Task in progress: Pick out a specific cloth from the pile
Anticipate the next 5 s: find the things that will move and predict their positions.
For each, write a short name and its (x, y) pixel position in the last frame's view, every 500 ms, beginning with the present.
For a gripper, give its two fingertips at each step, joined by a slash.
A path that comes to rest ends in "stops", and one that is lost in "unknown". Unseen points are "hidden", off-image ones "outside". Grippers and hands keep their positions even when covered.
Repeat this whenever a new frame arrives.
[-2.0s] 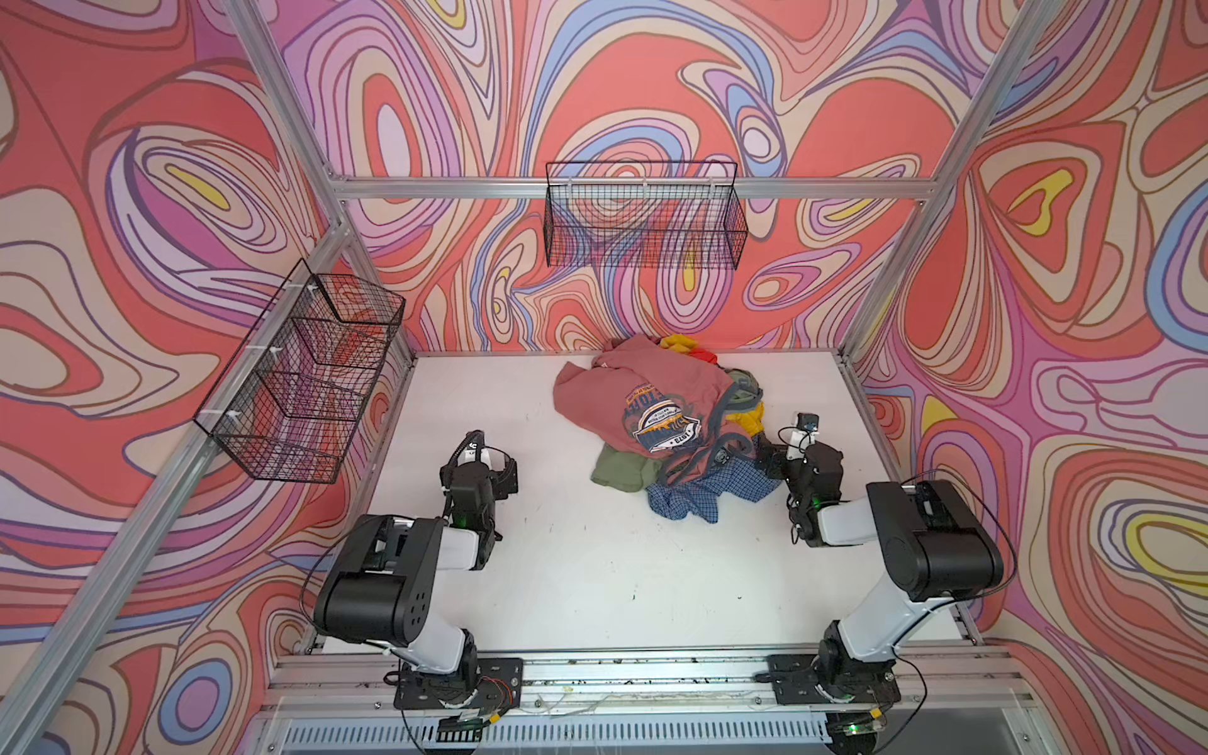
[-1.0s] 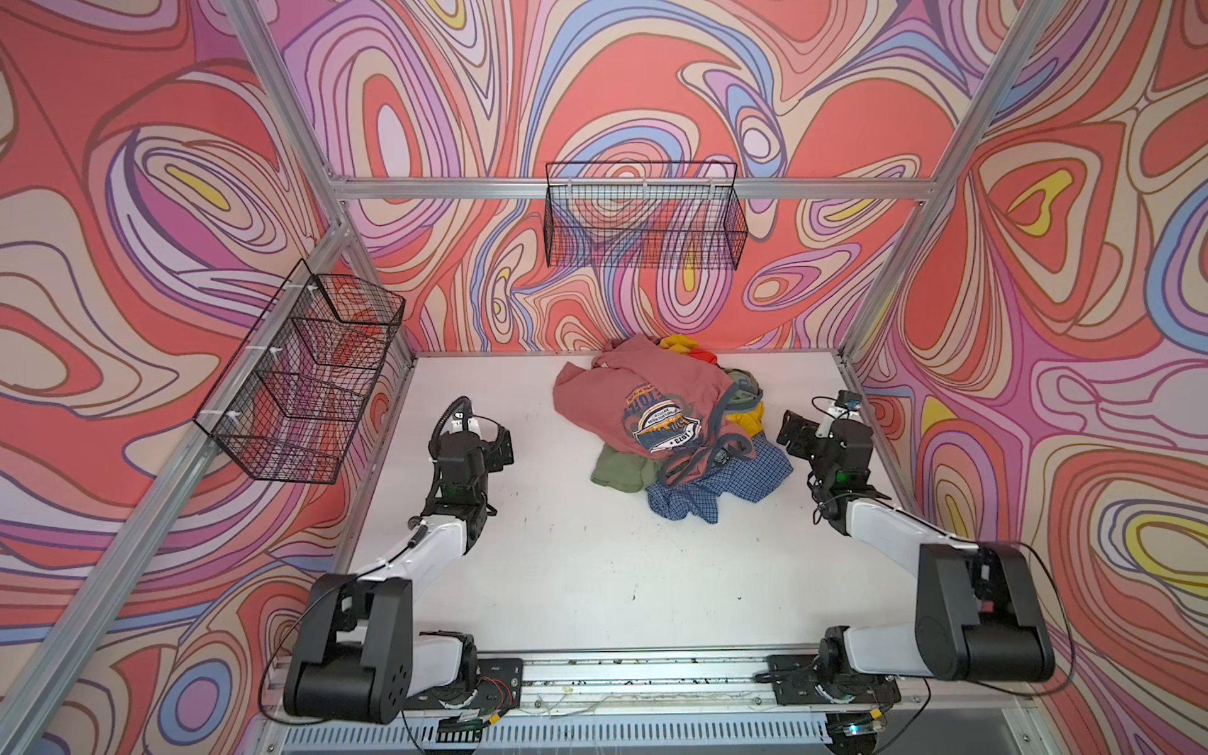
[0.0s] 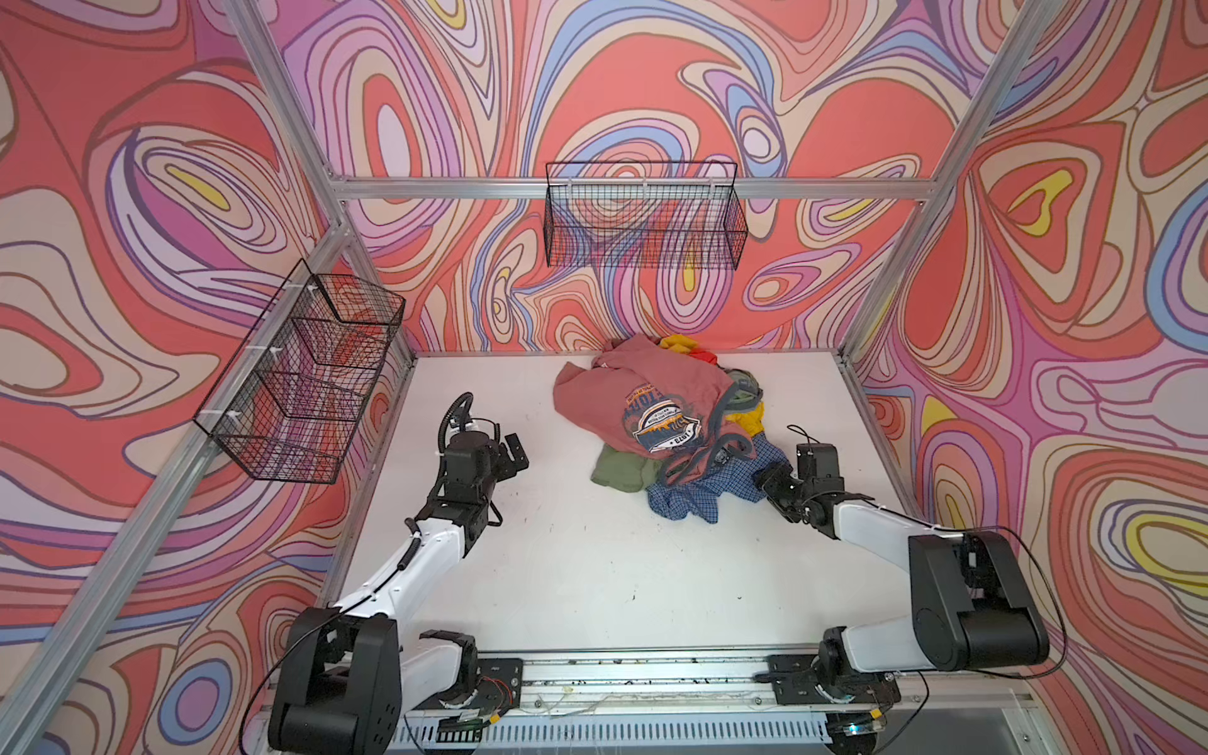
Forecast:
blue checkered shirt: (715, 478) (713, 478) (716, 480) (729, 470) (742, 450) (753, 433) (751, 457) (733, 502) stops
robot's left gripper: (472, 451)/(515, 437) (480, 454)/(523, 441) (531, 428)/(575, 428) (635, 409)/(673, 426) (647, 417)/(684, 435) (638, 422)/(675, 437) (637, 423)/(674, 439) (636, 424)/(674, 439) (632, 423)/(670, 437) (621, 426)/(660, 437) (621, 427)/(660, 437)
robot's right gripper: (754, 475)/(772, 494) (755, 470)/(758, 473) (769, 436)/(769, 436) (768, 405)/(768, 405) (784, 358)/(784, 358) (824, 306)/(824, 306) (819, 329)/(819, 329) (767, 457)/(767, 457) (701, 513)/(701, 513) (669, 529)/(698, 523) (672, 533)/(685, 528)

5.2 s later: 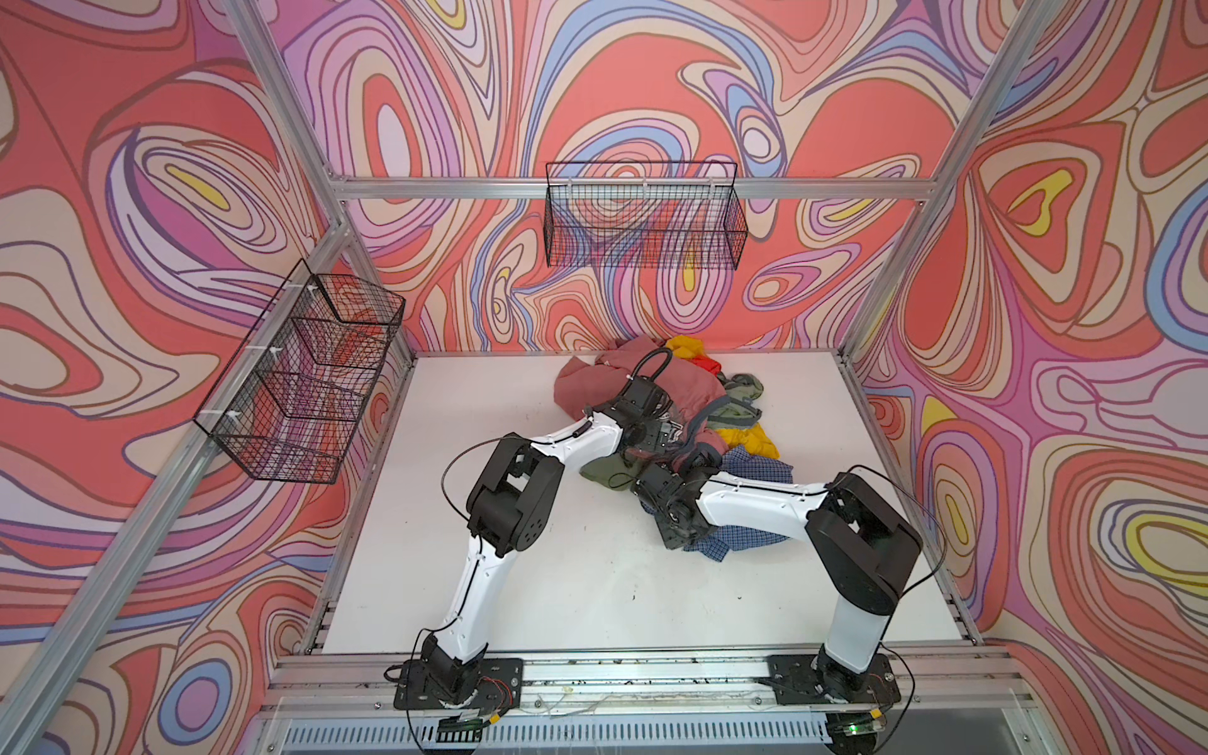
blue checkered shirt: (729, 504) (713, 491) (709, 442) (723, 381) (734, 358) (723, 405) (720, 417) (723, 419) (733, 415) (738, 394) (713, 362)
yellow cloth: (729, 406) (727, 406) (721, 402) (721, 409) (727, 434) (724, 428) (723, 427) (723, 427) (723, 428) (725, 434) (724, 443)
robot's left gripper: (621, 427)/(660, 437) (622, 428)/(660, 438) (622, 429)/(660, 438) (624, 428)/(663, 436) (623, 432)/(662, 441) (594, 411)/(639, 413) (617, 431)/(657, 445) (666, 438)/(699, 456) (717, 422)/(717, 422) (729, 368)/(729, 368) (733, 299)/(733, 299)
robot's right gripper: (687, 530)/(687, 530) (696, 459)/(696, 459) (738, 371)/(738, 371) (747, 251)/(747, 251) (771, 207)/(771, 207) (725, 268)/(725, 268) (702, 289)/(702, 289) (718, 284)/(718, 284) (731, 301)/(731, 301) (772, 300)/(772, 300) (743, 332)/(754, 331)

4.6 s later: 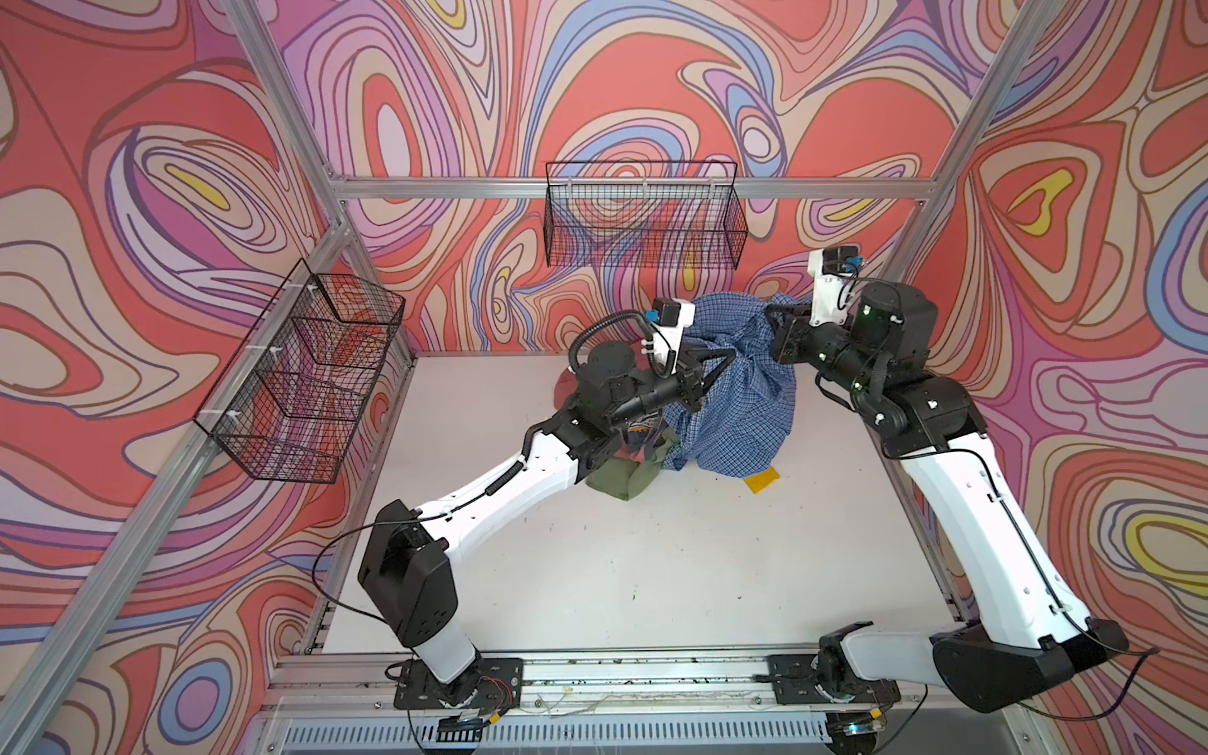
blue checkered shirt: (734, 389) (708, 356) (693, 332) (693, 323) (683, 323) (668, 332) (640, 385) (651, 383) (529, 410) (495, 445) (478, 466)
dusty red printed t-shirt: (629, 406) (625, 396) (622, 391) (621, 391) (621, 391) (621, 393) (642, 415) (659, 436) (659, 432) (656, 424) (655, 419)
olive green cloth: (629, 472) (629, 457) (628, 447) (627, 447) (625, 453) (625, 453) (627, 479) (640, 487) stops
robot's left gripper: (734, 353)/(734, 353) (726, 286)/(727, 286) (708, 251)/(709, 251) (712, 235)/(713, 236) (711, 237)/(711, 237) (684, 243)/(685, 244) (631, 264)/(632, 264) (594, 318)/(595, 318) (528, 347)/(529, 347) (454, 386)/(455, 386) (468, 396)/(468, 396)
robot's right gripper: (767, 310)/(767, 310) (735, 333)/(754, 331) (708, 347)/(741, 343) (697, 441)/(723, 429) (651, 427)/(670, 412) (659, 411)/(659, 411) (682, 382)/(682, 382) (676, 329)/(676, 329) (539, 341)/(539, 341) (483, 377)/(483, 377) (496, 421)/(496, 421)

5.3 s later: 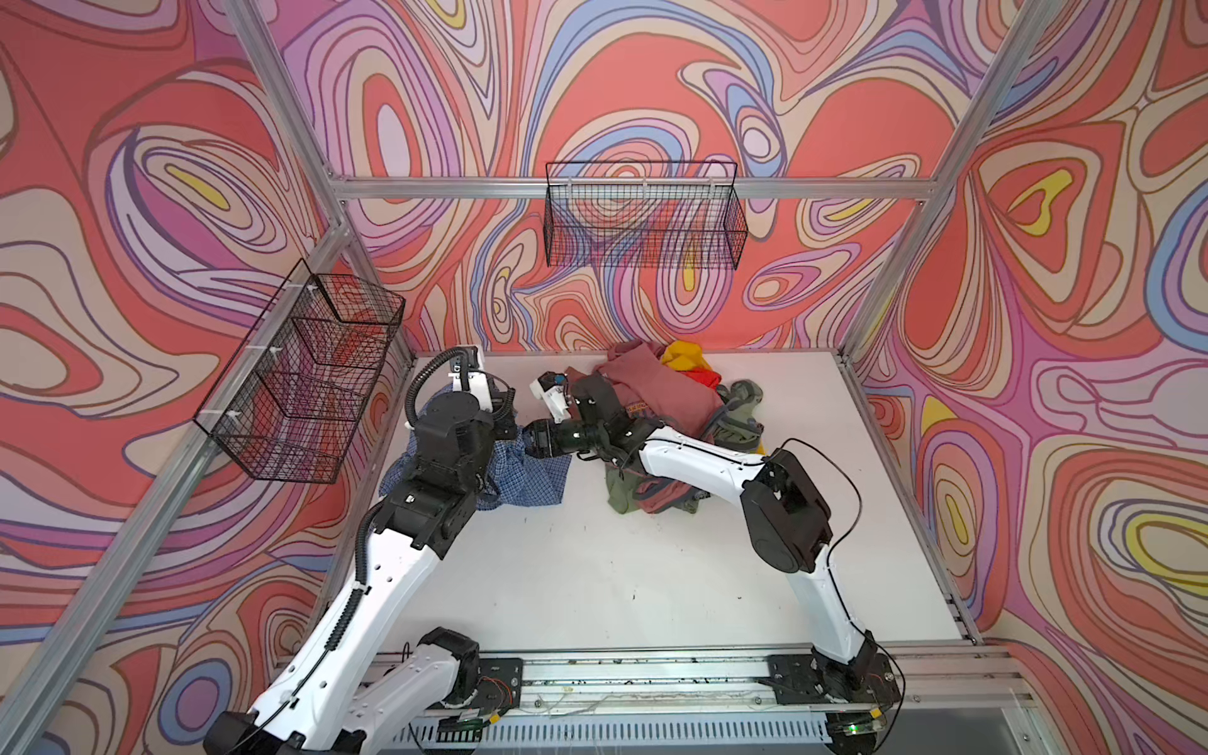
blue checkered shirt: (481, 466) (547, 466) (553, 474) (547, 474) (549, 466) (546, 462) (544, 459) (535, 459) (525, 461) stops
olive green cloth: (640, 487) (644, 489) (647, 489) (664, 493) (668, 493) (668, 493) (668, 493) (663, 498) (654, 506) (644, 501) (630, 493)
robot's left gripper: (492, 380)/(492, 380) (530, 395)/(530, 395) (533, 408)/(533, 408) (585, 444)/(586, 444) (617, 481)/(626, 488) (613, 507)/(633, 526) (615, 498)/(622, 504) (604, 497)/(605, 498) (588, 494)/(589, 495) (595, 510)/(597, 511) (586, 512)/(591, 513)
robot's right gripper: (508, 443)/(520, 441) (561, 445)/(588, 435) (557, 464)/(586, 452) (599, 441)/(631, 428) (659, 419)/(697, 412) (688, 418)/(729, 412) (691, 422)/(732, 415) (691, 422)/(732, 414) (682, 423)/(719, 416) (636, 485)/(664, 476) (633, 488)/(655, 483)

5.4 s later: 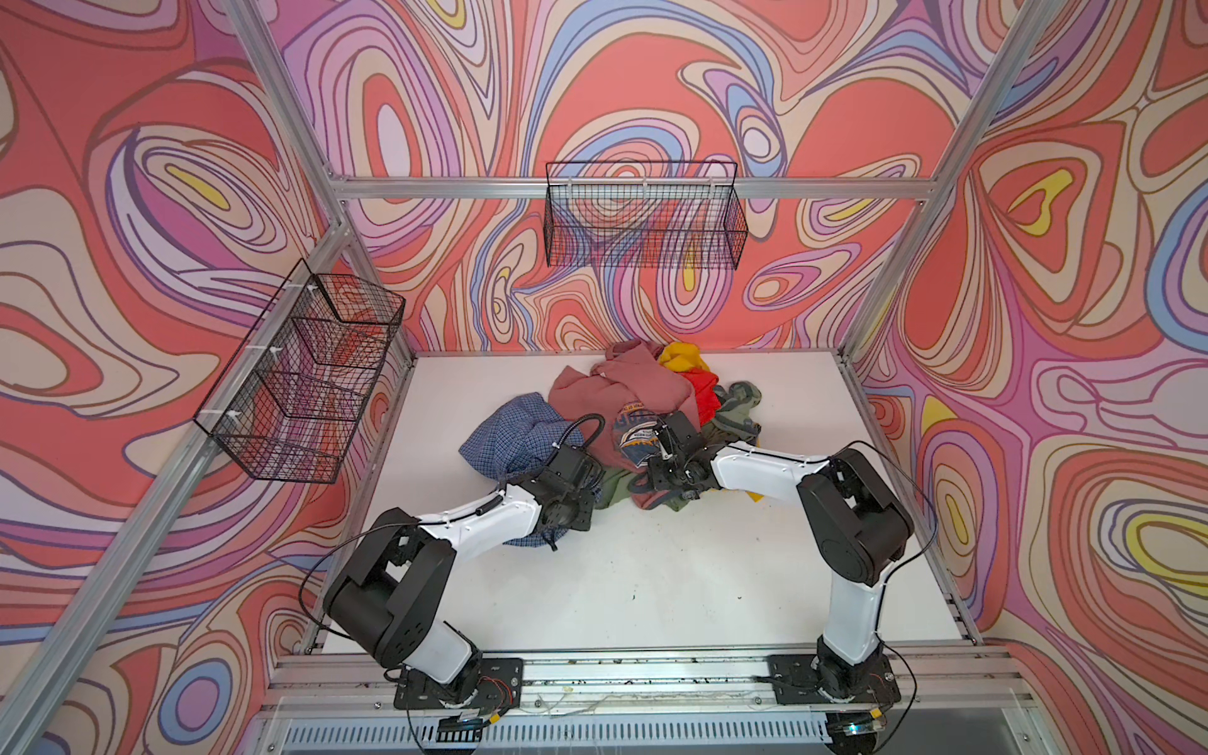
blue checkered shirt: (523, 455) (512, 453) (472, 448) (503, 446) (501, 404) (476, 437) (475, 453) (468, 466) (470, 464) (477, 442) (477, 434)
dusty red printed t-shirt: (632, 410) (644, 411) (660, 416) (666, 419) stops
olive green cloth: (619, 487) (640, 488) (670, 490) stops
yellow cloth: (713, 410) (721, 393) (734, 393) stops
bright red cloth: (702, 394) (715, 386) (729, 382) stops
grey-green cloth: (738, 411) (751, 404) (763, 399) stops
robot's left gripper: (571, 510)/(585, 513) (563, 508)/(564, 508) (530, 481)/(531, 481) (534, 424)/(535, 424) (503, 368)/(504, 368) (472, 391)/(473, 391) (497, 415)/(498, 415) (484, 443)/(485, 443) (483, 454)/(484, 454) (492, 418)/(493, 418) (468, 415)/(509, 403)
robot's right gripper: (652, 478)/(673, 475) (688, 470)/(710, 470) (712, 466)/(736, 470) (716, 450)/(746, 458) (721, 423)/(753, 430) (723, 426)/(755, 433) (727, 422)/(760, 429) stops

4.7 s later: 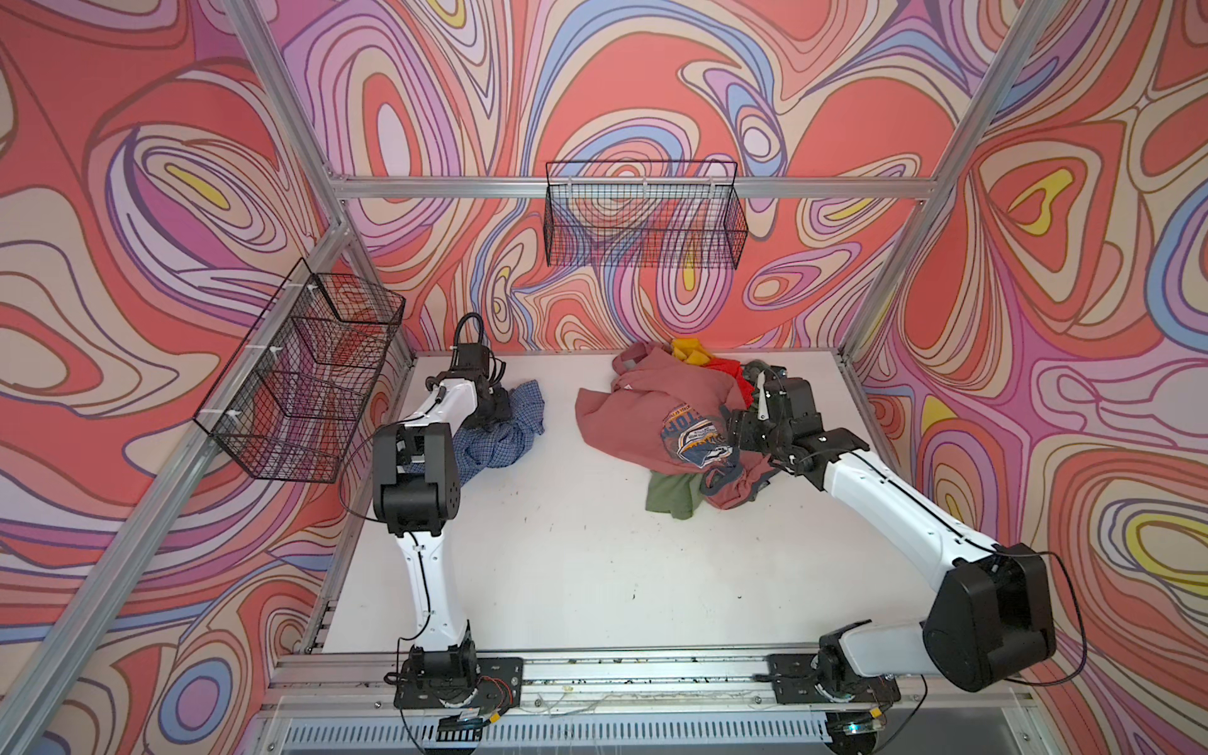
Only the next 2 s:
robot's left gripper: (482, 420)/(506, 414) (455, 410)/(501, 399) (461, 477)/(507, 474) (450, 465)/(496, 459) (454, 460)/(499, 455)
robot's right gripper: (729, 423)/(764, 427) (728, 437)/(771, 430) (743, 432)/(784, 429) (751, 442)/(791, 441) (759, 436)/(801, 438)

